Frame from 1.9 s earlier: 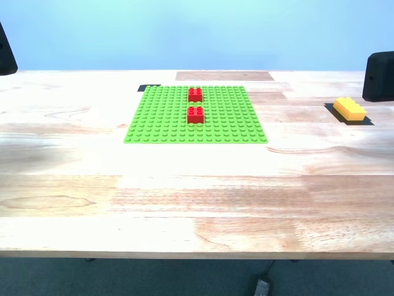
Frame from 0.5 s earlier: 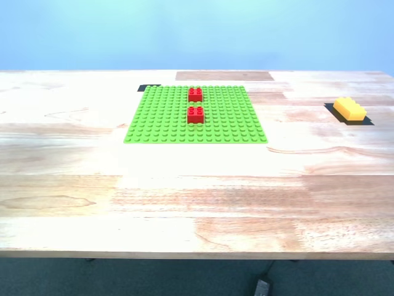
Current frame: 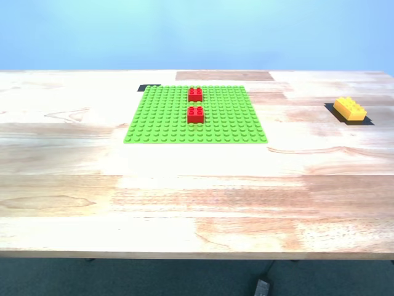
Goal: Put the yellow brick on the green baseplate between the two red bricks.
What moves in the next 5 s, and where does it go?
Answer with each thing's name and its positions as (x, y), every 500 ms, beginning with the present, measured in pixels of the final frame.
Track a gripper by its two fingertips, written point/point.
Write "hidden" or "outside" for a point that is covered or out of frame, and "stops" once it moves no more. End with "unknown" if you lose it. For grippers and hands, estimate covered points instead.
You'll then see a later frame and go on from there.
yellow brick: (350, 109) (350, 109) (350, 109) (350, 109) (348, 99) (346, 75) (294, 20) (237, 59) (201, 86) (200, 102) (198, 102)
right gripper: outside outside (352, 73)/(381, 72) (342, 97)/(369, 96) (336, 103)/(360, 100) (336, 80)/(355, 74) (287, 28)/(297, 20) (234, 68)/(238, 58) (202, 95)/(203, 85) (201, 109)/(201, 99) (198, 109)/(199, 99)

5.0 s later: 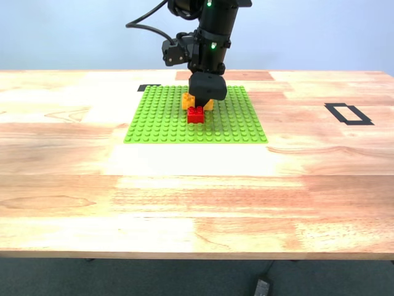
right gripper: (198, 109)/(199, 99) (197, 109)/(198, 99) (198, 110)/(198, 100) (197, 111)/(198, 99) (191, 92)/(193, 85) (192, 91)/(193, 87) (193, 94)/(194, 91) (194, 100)/(194, 96) (193, 92)/(193, 89) (190, 52)/(191, 49) outside

